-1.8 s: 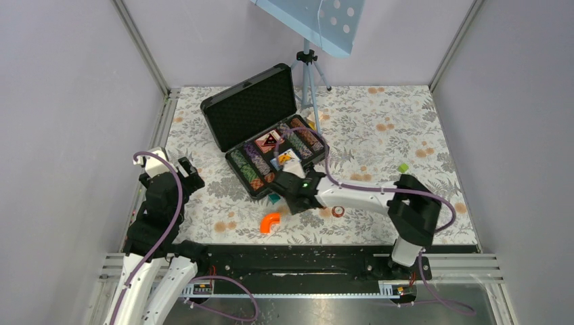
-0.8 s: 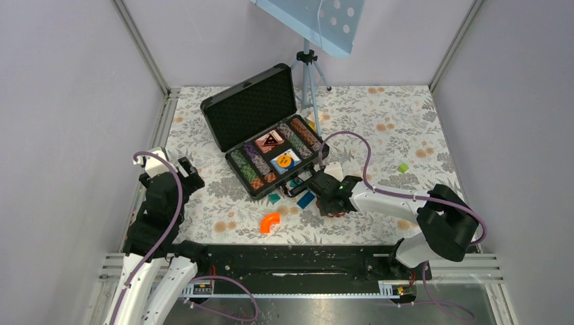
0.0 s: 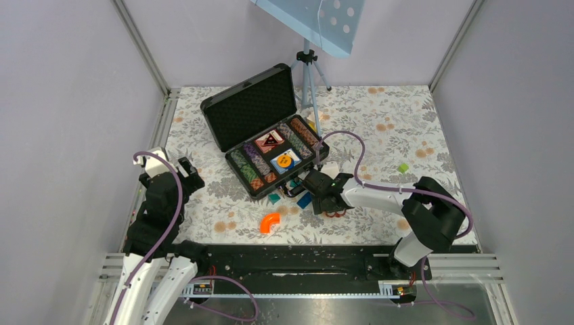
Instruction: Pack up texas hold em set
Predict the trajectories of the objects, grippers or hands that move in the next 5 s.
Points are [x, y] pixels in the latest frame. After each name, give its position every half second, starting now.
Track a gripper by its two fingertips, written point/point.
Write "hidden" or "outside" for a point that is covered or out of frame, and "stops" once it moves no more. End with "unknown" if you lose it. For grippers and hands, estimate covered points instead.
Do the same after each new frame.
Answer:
robot's right gripper: [323, 208]/[345, 204] [323, 208]/[347, 207] [329, 213]/[350, 212] [329, 212]/[348, 211] [331, 210]/[346, 210] [332, 210]/[346, 210] [334, 212]/[348, 211] [336, 213]/[349, 212] [334, 213]/[350, 212] [332, 213]/[352, 212] [329, 216]/[351, 215]

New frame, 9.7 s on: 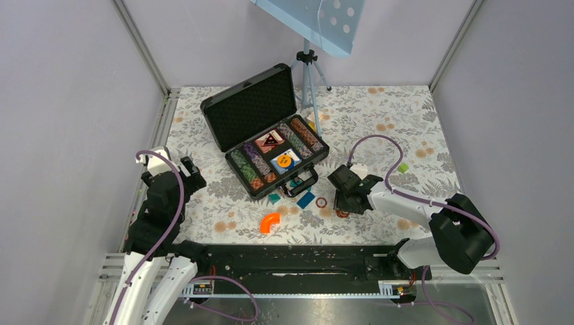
robot's right gripper: [339, 207]/[352, 209] [336, 207]/[355, 209] [336, 208]/[352, 209] [338, 208]/[350, 209] [335, 208]/[353, 210] [327, 194]/[348, 194] [314, 200]/[334, 196] [314, 201]/[330, 198] stops

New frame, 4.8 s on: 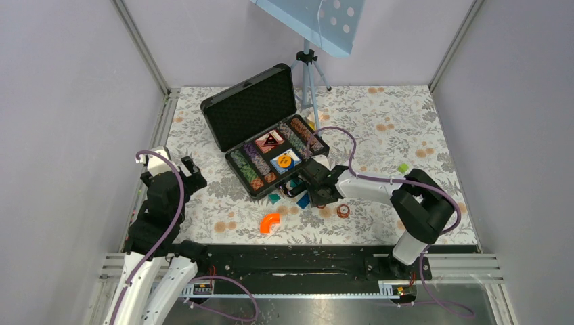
robot's right gripper: [316, 203]/[326, 200] [319, 201]/[329, 199] [331, 201]/[342, 200] [340, 209]/[351, 208] [340, 210]/[351, 209] [340, 209]/[351, 208] [339, 207]/[351, 207] [335, 208]/[355, 206] [335, 210]/[351, 209] stops

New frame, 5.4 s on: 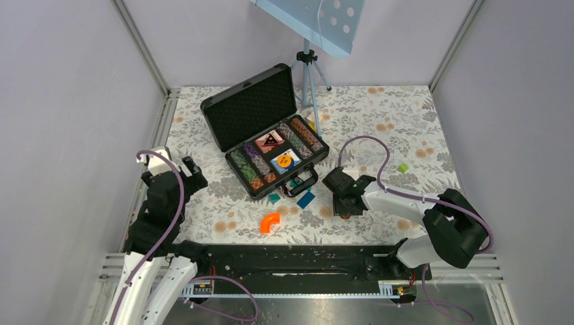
robot's left gripper: [173, 177]/[198, 167] [179, 177]/[203, 169] [220, 171]/[239, 165] [261, 181]/[270, 173] [289, 191]/[292, 183] [299, 198]/[302, 190] [300, 199]/[303, 192] [302, 199]/[304, 193] stops
robot's right gripper: [340, 212]/[351, 212] [339, 205]/[350, 204] [337, 200]/[348, 198] [321, 198]/[332, 192] [314, 202]/[324, 195] [305, 205]/[315, 197] [299, 205]/[308, 195] stops

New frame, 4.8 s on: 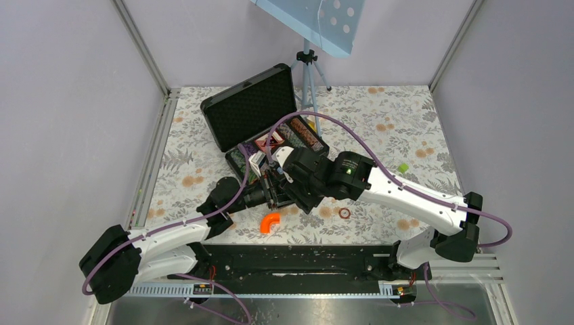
red poker chip: hidden hidden hidden [294, 193] [289, 190] [284, 187] stops
robot's left gripper: [305, 196]/[306, 195] [306, 196]/[306, 195] [306, 197]/[306, 196] [294, 188]/[294, 188] [289, 185]/[289, 185] [286, 184]/[286, 184] stops
robot's right gripper: [299, 204]/[307, 194] [299, 203]/[307, 193] [291, 202]/[308, 183] [317, 184]/[328, 184] [292, 185]/[300, 185] [291, 185]/[296, 185] [287, 188]/[292, 188] [285, 191]/[289, 191] [285, 189]/[288, 189] [285, 185]/[288, 184] [284, 185]/[286, 185]

